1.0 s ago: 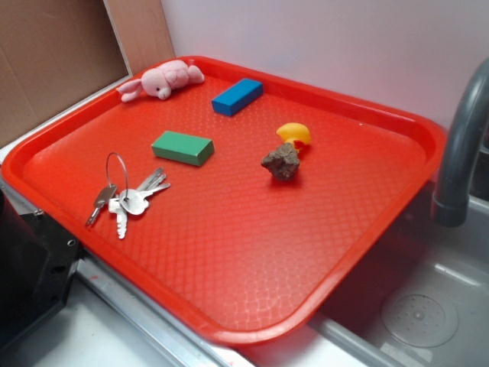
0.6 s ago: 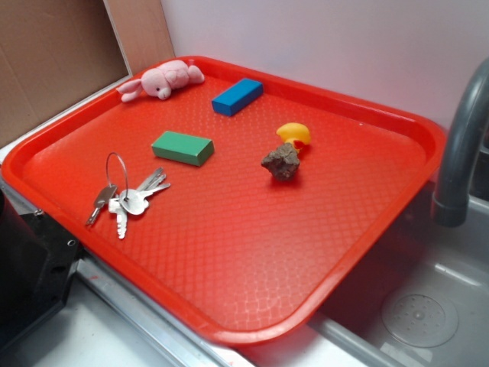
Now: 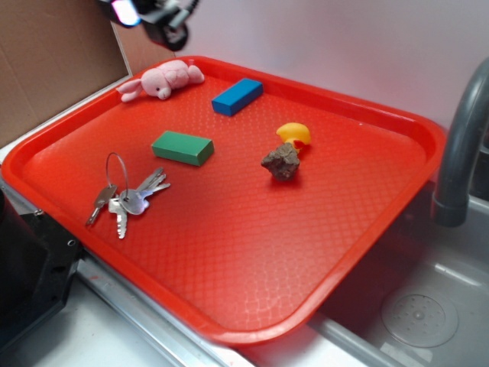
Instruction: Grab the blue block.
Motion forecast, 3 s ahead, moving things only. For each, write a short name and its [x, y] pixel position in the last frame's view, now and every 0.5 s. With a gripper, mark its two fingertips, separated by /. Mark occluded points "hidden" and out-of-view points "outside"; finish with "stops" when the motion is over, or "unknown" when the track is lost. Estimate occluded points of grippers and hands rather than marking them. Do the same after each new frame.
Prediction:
blue block: [238, 96] [238, 96] [238, 96] [238, 96] [238, 96] [219, 87] [201, 78]
black robot gripper: [130, 24]/[176, 48] [168, 63]/[211, 88] [171, 68]/[214, 93] [193, 82]/[234, 106] [209, 93]/[249, 115] [194, 85]/[231, 104] [180, 77]/[213, 92]

